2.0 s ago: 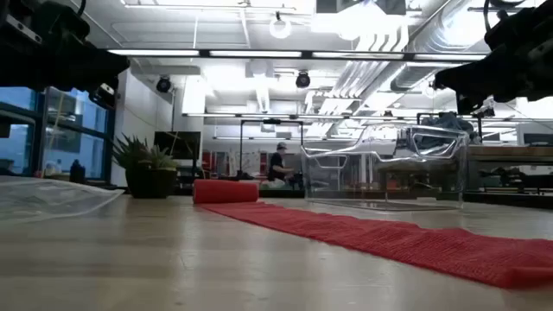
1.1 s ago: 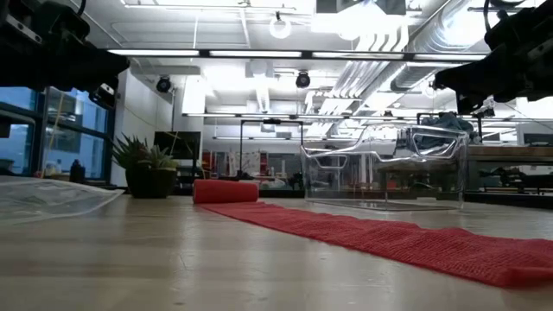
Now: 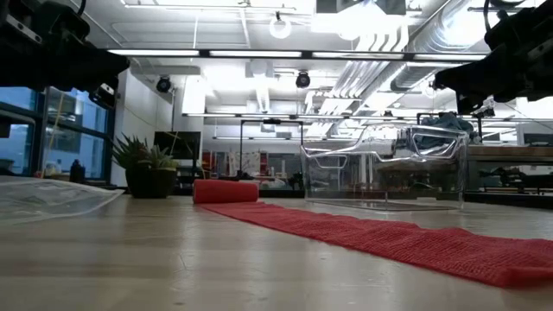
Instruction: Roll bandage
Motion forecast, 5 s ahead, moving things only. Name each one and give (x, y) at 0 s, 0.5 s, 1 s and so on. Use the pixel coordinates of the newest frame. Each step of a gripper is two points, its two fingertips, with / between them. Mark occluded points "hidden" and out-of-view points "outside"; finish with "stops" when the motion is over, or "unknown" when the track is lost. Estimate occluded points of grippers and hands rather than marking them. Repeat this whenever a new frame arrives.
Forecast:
robot's left gripper: (129, 65)/(129, 65) (129, 65)/(129, 65) (129, 65)/(129, 65) (129, 65)/(129, 65) (136, 51)/(136, 51) outside (273, 24)/(273, 18) (270, 14)/outside (256, 18)/(256, 17) (235, 12)/(235, 12) (232, 21)/(232, 21)
robot's right gripper: (436, 79)/(436, 79) (436, 79)/(436, 79) (436, 79)/(436, 79) (436, 79)/(436, 79) (436, 79)/(436, 79) (436, 79)/(436, 79) (425, 87)/(425, 87) (429, 49)/(429, 49) outside outside (471, 157)/(471, 157)

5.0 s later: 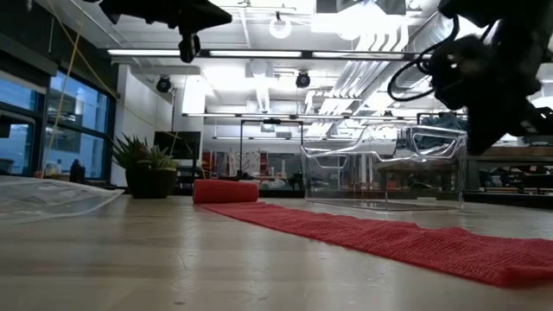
red bandage: (363, 233) (363, 233) (363, 233) (363, 233) (363, 233) (362, 233) (361, 232) (360, 232) (359, 231) (358, 231) (350, 227)
clear plastic bin: (385, 169) (357, 172) (337, 174) stops
robot's left gripper: (232, 21)/(232, 21) (210, 71)/(210, 71) (210, 136)/(210, 135) (222, 173)/(227, 164) (224, 183)/(227, 180) (212, 192)/(214, 192) (201, 194)/(202, 194) (196, 194)/(197, 194) (204, 185)/(205, 185) (198, 186)/(200, 186) (179, 189)/(181, 188)
robot's right gripper: (471, 157)/(471, 157) (423, 158)/(423, 158) (398, 110)/(398, 110) (425, 85)/(425, 85) (425, 85)/(425, 85) (423, 84)/(423, 84) (429, 108)/(429, 108) (450, 114)/(450, 114) (517, 199)/(517, 199) (465, 241)/(465, 241) (476, 250)/(476, 250)

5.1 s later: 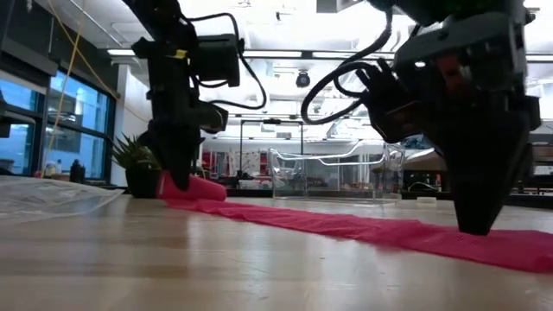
red bandage: (348, 225) (333, 218) (296, 213) (283, 211) (269, 209) (265, 209) (264, 209) (264, 209) (267, 209) (275, 209) (277, 209)
robot's left gripper: (178, 189)/(181, 189) (156, 194)/(159, 194) (122, 193)/(126, 193) (107, 197)/(112, 196) (109, 195)/(117, 194) (110, 167)/(131, 163) (99, 170)/(114, 169) (110, 190)/(110, 190) (116, 186)/(116, 186) (193, 161)/(193, 161) (173, 136)/(173, 136)
robot's right gripper: (471, 248)/(471, 248) (474, 229)/(474, 229) (453, 220)/(453, 220) (419, 214)/(419, 214) (402, 189)/(402, 189) (392, 172)/(392, 172) (389, 138)/(389, 138) (407, 125)/(407, 125) (416, 127)/(416, 127) (412, 115)/(412, 115) (430, 133)/(430, 133)

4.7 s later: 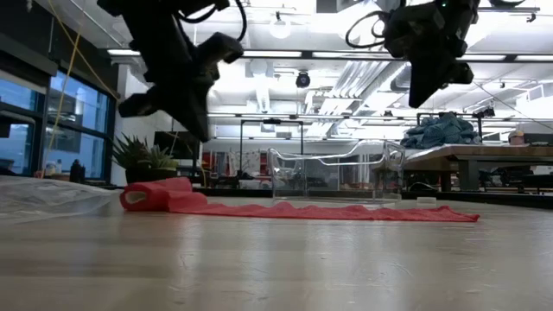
red bandage: (276, 209) (278, 209) (279, 209) (287, 209) (297, 210) (297, 210) (297, 210) (297, 210) (297, 210) (323, 210) (333, 210)
robot's left gripper: (205, 142)/(205, 142) (174, 128)/(175, 128) (176, 129)/(176, 129) (179, 129)/(179, 129) (166, 132)/(166, 132) (131, 183)/(131, 183) (125, 201)/(125, 201) (136, 199)/(136, 199) (148, 199)/(148, 199) (225, 141)/(225, 141) (200, 140)/(200, 140)
robot's right gripper: (413, 107)/(413, 107) (434, 172)/(434, 172) (423, 200)/(423, 200) (470, 220)/(470, 220) (419, 155)/(419, 155) (277, 169)/(277, 169) (273, 193)/(273, 193) (284, 218)/(284, 218) (287, 218)/(287, 218) (287, 219)/(287, 219) (301, 204)/(301, 204)

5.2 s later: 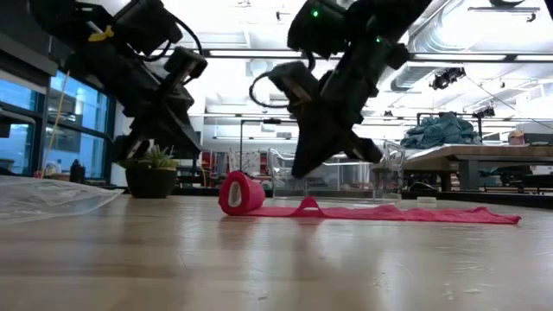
red bandage: (337, 210) (337, 210) (343, 210) (349, 210) (360, 210) (363, 210) (364, 210) (365, 210) (370, 210) (373, 210) (413, 207)
robot's left gripper: (200, 153)/(200, 153) (201, 164)/(201, 164) (197, 168)/(197, 168) (215, 203)/(215, 203) (285, 155)/(285, 155) (278, 140)/(278, 140) (233, 184)/(233, 184) (239, 183)/(239, 183) (240, 181)/(240, 181) (251, 208)/(251, 208) (342, 97)/(342, 97)
robot's right gripper: (296, 177)/(296, 177) (354, 212)/(354, 212) (372, 219)/(372, 219) (375, 220)/(375, 220) (372, 219)/(372, 219) (384, 204)/(384, 204) (407, 208)/(407, 208) (416, 213)/(416, 213) (441, 216)/(441, 216) stops

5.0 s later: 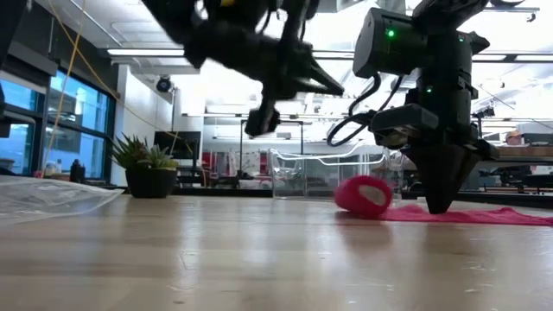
red bandage: (413, 207) (438, 205) (437, 202) (437, 202) (437, 202) (437, 202) (441, 202) (459, 200) (475, 201) (484, 202) (484, 202)
robot's left gripper: (342, 97)/(342, 97) (313, 111)/(313, 111) (301, 122)/(301, 122) (302, 135)/(302, 135) (326, 166)/(326, 166) (345, 189)/(345, 189) (377, 204)/(377, 204) (430, 151)/(430, 151) (434, 119)/(434, 119) (392, 141)/(392, 141) (345, 99)/(345, 99)
robot's right gripper: (437, 216)/(437, 216) (437, 198)/(437, 198) (441, 197)/(441, 197) (510, 215)/(510, 215) (527, 216)/(527, 216) (515, 223)/(515, 223) (512, 225)/(512, 225) (493, 196)/(493, 196) (501, 142)/(501, 142) (463, 157)/(463, 157) (476, 172)/(476, 172)

